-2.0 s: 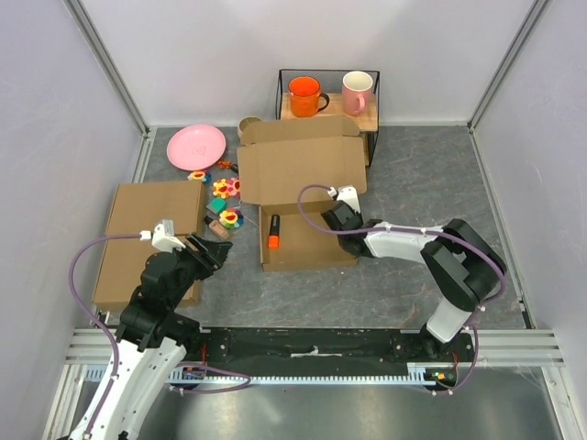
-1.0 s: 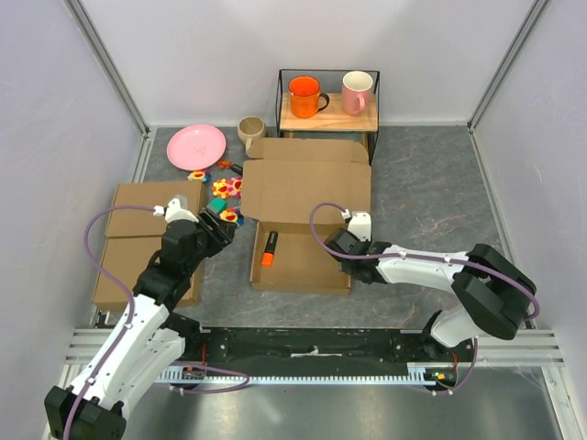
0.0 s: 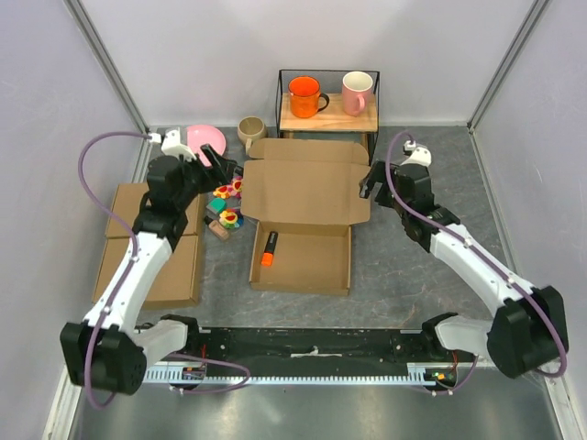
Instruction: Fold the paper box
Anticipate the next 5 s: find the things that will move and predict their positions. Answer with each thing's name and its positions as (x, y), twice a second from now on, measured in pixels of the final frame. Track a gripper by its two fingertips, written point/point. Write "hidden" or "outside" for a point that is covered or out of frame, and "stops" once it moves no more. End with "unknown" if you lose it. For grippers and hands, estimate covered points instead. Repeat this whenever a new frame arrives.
robot's left gripper: (213, 168)/(235, 162) (225, 168)/(244, 164) (234, 167)/(251, 165) (242, 172)/(253, 171) (259, 177)/(262, 177) (267, 187)/(267, 187) (268, 201)/(268, 201) (258, 187)/(258, 187) stops
robot's right gripper: (363, 183)/(390, 189) (356, 184)/(381, 191) (350, 176)/(373, 183) (346, 179)/(366, 184) (348, 177)/(360, 180) (360, 183)/(362, 183) (363, 205)/(367, 205) (352, 217)/(366, 215) (350, 205)/(366, 202) (353, 194)/(363, 191) (359, 194)/(359, 194)

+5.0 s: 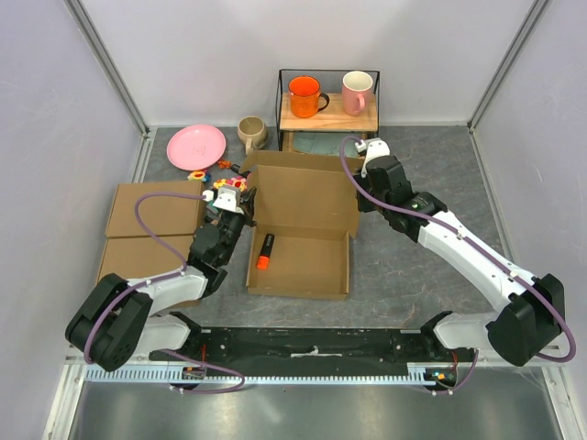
brown cardboard box: (303, 223) (305, 228) (305, 231) (305, 232) (305, 232) (309, 235) (311, 237) (313, 239) (311, 245) (313, 249) (314, 253)
orange and black highlighter: (265, 251) (273, 256) (273, 257) stops
robot's left gripper: (255, 186)/(255, 186) (243, 186)/(260, 191) (238, 188)/(262, 197) (230, 195)/(251, 200) (248, 196)/(253, 198) (255, 204)/(255, 204) (253, 205)/(253, 205) (256, 207)/(256, 207) (257, 213)/(257, 213) (259, 218)/(259, 218) (260, 223)/(260, 223)
robot's right gripper: (358, 194)/(359, 194) (360, 194)/(360, 194) (362, 197)/(362, 197) (362, 198)/(362, 198) (361, 198)/(361, 198) (362, 198)/(362, 198) (364, 197)/(373, 195) (365, 198)/(365, 198) (365, 207)/(365, 207) (364, 215)/(364, 215) (365, 224)/(365, 224)

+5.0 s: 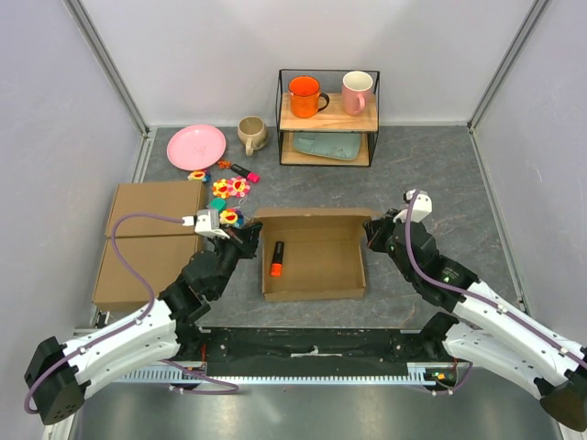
brown cardboard box: (314, 253) (314, 260) (312, 268) (309, 274) (307, 275) (307, 276) (304, 277) (303, 279) (307, 285) (304, 283) (315, 252)
robot's left gripper: (260, 222)/(260, 222) (258, 237)/(258, 237) (259, 239)/(259, 239) (258, 240)/(258, 240) (250, 251)/(256, 251) (238, 250)/(244, 251) (222, 225)/(231, 226) (268, 244)/(275, 246) (267, 263)/(273, 263) (267, 263)/(273, 263) (271, 243)/(278, 242)
robot's right gripper: (365, 224)/(365, 224) (365, 239)/(374, 240) (384, 236)/(399, 236) (376, 215)/(392, 213) (335, 241)/(350, 235) (332, 244)/(347, 237) (330, 262)/(339, 256) (335, 265)/(350, 258) (344, 258)/(370, 261) (349, 279)/(357, 282) (351, 227)/(359, 230)

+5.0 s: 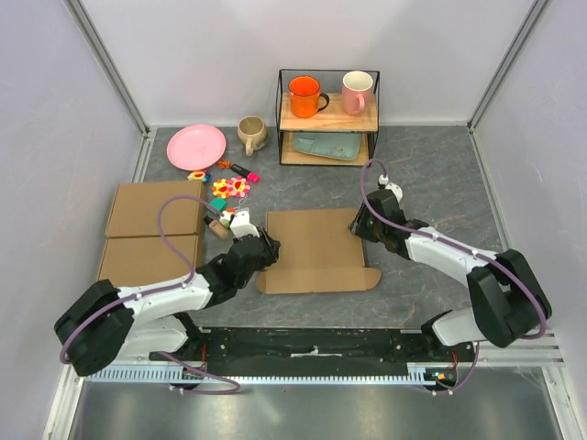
robot's left gripper: (271, 243)/(278, 242) (257, 234)/(275, 230) (267, 245)/(275, 243) (262, 245)/(277, 241) (253, 244)/(269, 239) (266, 254)/(276, 251) (271, 253)/(277, 250) (266, 255)/(274, 252) (256, 248)/(257, 247) (255, 245)/(259, 243) (289, 252)/(290, 252)
robot's right gripper: (351, 228)/(359, 230) (345, 231)/(364, 236) (349, 236)/(359, 238) (354, 231)/(372, 235) (366, 233)/(383, 239) (361, 243)/(370, 246) (363, 242)/(364, 243) (360, 242)/(370, 245) (379, 248)/(379, 248) (378, 241)/(378, 241) (352, 252)/(352, 252)

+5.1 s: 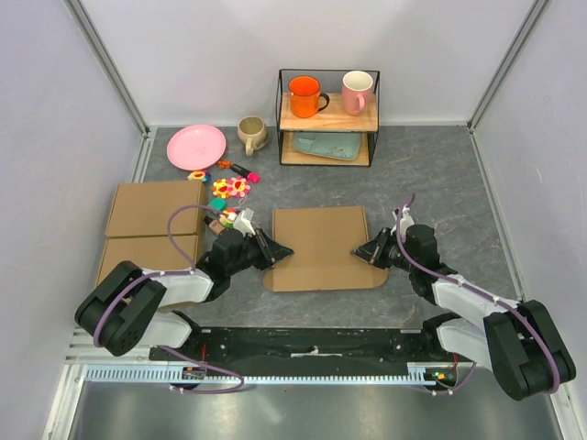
robot's left gripper: (291, 252)/(292, 252) (287, 241)/(290, 240) (261, 251)/(263, 250) (264, 256)/(266, 256) (267, 259)/(268, 259) (267, 261)/(268, 260) (263, 257)/(264, 257) (265, 262)/(265, 262) (267, 263)/(267, 263) (268, 262)/(268, 262) (267, 247)/(267, 247)
robot's right gripper: (352, 252)/(352, 252) (358, 243)/(360, 243) (379, 247)/(379, 247) (374, 257)/(374, 257) (369, 258)/(369, 258) (368, 263)/(368, 263) (368, 263)/(368, 263) (368, 262)/(368, 262) (367, 261)/(367, 261) (369, 253)/(369, 253) (372, 245)/(372, 245)

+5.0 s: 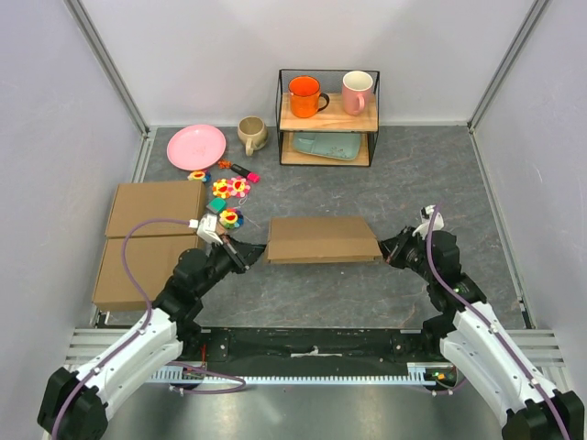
brown cardboard box: (323, 240) (323, 242) (324, 243) (323, 247) (321, 252) (321, 253) (321, 253) stops
robot's left gripper: (267, 246)/(267, 246) (270, 229)/(270, 229) (267, 236)/(267, 236) (267, 238)/(267, 238) (258, 246)/(259, 245) (230, 250)/(236, 246) (210, 234)/(220, 231) (211, 232)/(220, 229) (214, 230)/(223, 228) (220, 229)/(228, 228) (241, 236)/(253, 241)
robot's right gripper: (372, 244)/(372, 244) (374, 243)/(374, 243) (377, 233)/(377, 233) (376, 242)/(376, 242) (378, 250)/(381, 251) (398, 231)/(411, 234) (387, 229)/(404, 226) (380, 237)/(397, 232) (381, 231)/(391, 229) (381, 232)/(381, 232) (381, 234)/(381, 234)

